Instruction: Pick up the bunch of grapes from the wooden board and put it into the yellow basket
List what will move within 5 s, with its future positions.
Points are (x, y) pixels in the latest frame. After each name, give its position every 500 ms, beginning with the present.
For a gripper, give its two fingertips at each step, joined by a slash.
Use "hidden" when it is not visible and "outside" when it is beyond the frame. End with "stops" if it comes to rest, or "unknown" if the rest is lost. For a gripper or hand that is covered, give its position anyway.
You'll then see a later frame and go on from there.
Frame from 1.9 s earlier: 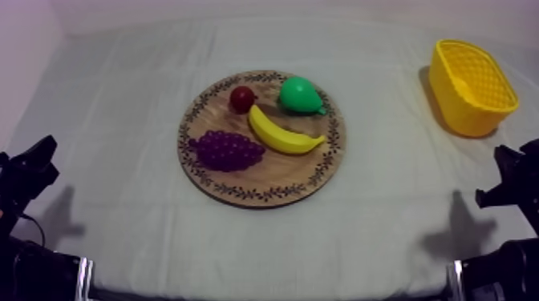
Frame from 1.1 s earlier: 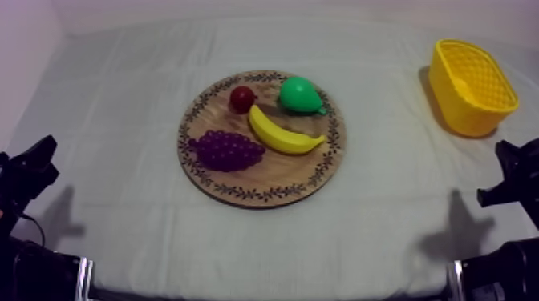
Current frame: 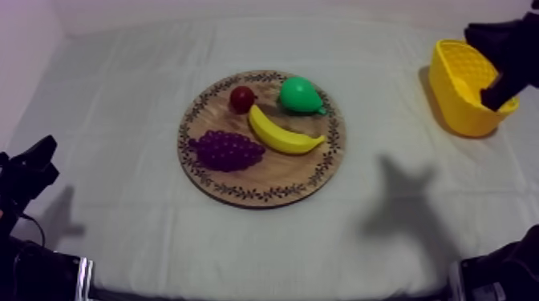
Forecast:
purple bunch of grapes: (227, 150) (227, 150) (227, 150) (227, 150) (227, 150) (227, 150) (227, 150) (227, 150) (227, 150) (228, 150) (239, 119)
robot's right gripper: (473, 37)/(474, 37) (400, 8)/(401, 7) (332, 3)/(332, 2) (290, 35)/(290, 34) (263, 56)/(264, 55) (251, 69)/(260, 54) (238, 110)/(265, 55) (242, 143)/(255, 86) (227, 160)/(240, 110) (222, 165)/(234, 122) (229, 146)/(238, 117)

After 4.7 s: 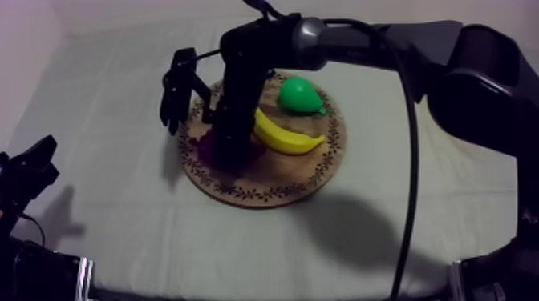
purple bunch of grapes: (228, 150) (247, 98) (285, 48) (398, 9) (484, 2) (493, 30) (480, 62) (456, 86) (458, 94) stops
robot's right gripper: (227, 160)/(235, 129) (237, 129)/(246, 100) (279, 56)/(293, 26) outside outside (490, 20)/(516, 21) (471, 55)/(497, 55) (467, 50)/(501, 54) (502, 32)/(537, 37) (511, 56)/outside (505, 110)/(530, 106)

